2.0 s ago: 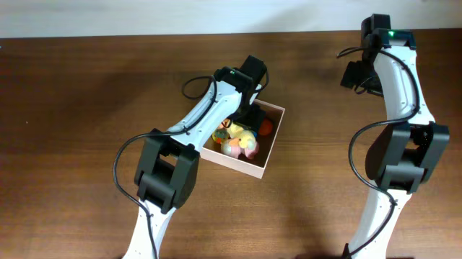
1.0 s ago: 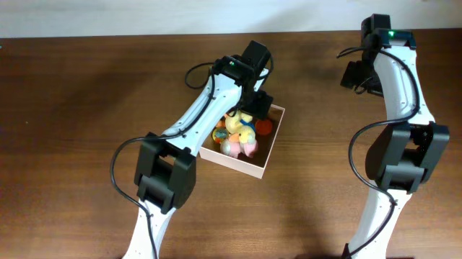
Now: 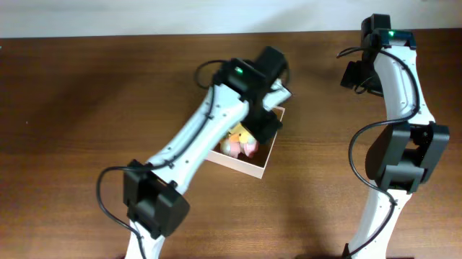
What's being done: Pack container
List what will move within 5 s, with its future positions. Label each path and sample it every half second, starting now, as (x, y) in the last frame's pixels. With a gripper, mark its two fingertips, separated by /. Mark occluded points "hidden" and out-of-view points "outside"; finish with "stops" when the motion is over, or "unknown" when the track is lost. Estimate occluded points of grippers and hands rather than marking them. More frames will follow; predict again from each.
pale pink cardboard box: (242, 134) (242, 134) (242, 134) (241, 133) (238, 132) (232, 129) (229, 128) stops
yellow plush duck with pink hat: (239, 133) (239, 133) (239, 133) (238, 133) (235, 132) (229, 130) (225, 129) stops
small multicoloured ball: hidden hidden (220, 135) (218, 135) (217, 135) hidden hidden (206, 138) stops
robot's left gripper: (244, 114)/(268, 137) (278, 109)/(294, 141) (284, 112)/(299, 142) (291, 118)/(303, 147) (288, 114)/(301, 143) (276, 101)/(290, 128) (267, 94)/(283, 120) (264, 77)/(282, 104) (186, 55)/(219, 72) (119, 66)/(161, 73) (116, 70)/(158, 78)

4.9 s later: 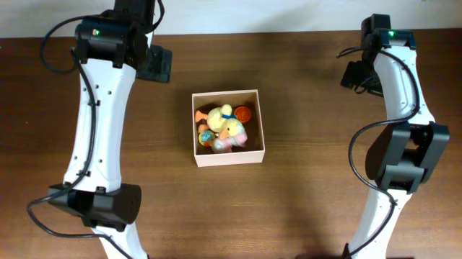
robot's left gripper: (117, 66)/(159, 72) (101, 83)/(145, 86) (26, 51)/(84, 39) (46, 107)/(95, 92) (84, 163)/(125, 151) (99, 175)/(137, 165) stops
robot's right gripper: (353, 87)/(386, 97) (353, 87)/(386, 97) (353, 87)/(386, 97) (353, 87)/(386, 97) (353, 87)/(386, 97) (353, 87)/(386, 97) (353, 87)/(386, 97) (353, 87)/(386, 97) (353, 87)/(386, 97) (348, 84)/(382, 92) (361, 54)/(406, 59)

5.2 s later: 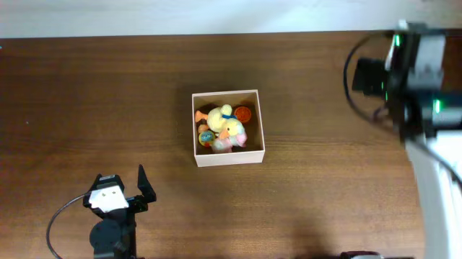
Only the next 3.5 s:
robot's right gripper: (363, 73)/(410, 77) (342, 138)/(387, 136) (321, 166)/(360, 157) (315, 173)/(352, 163) stops

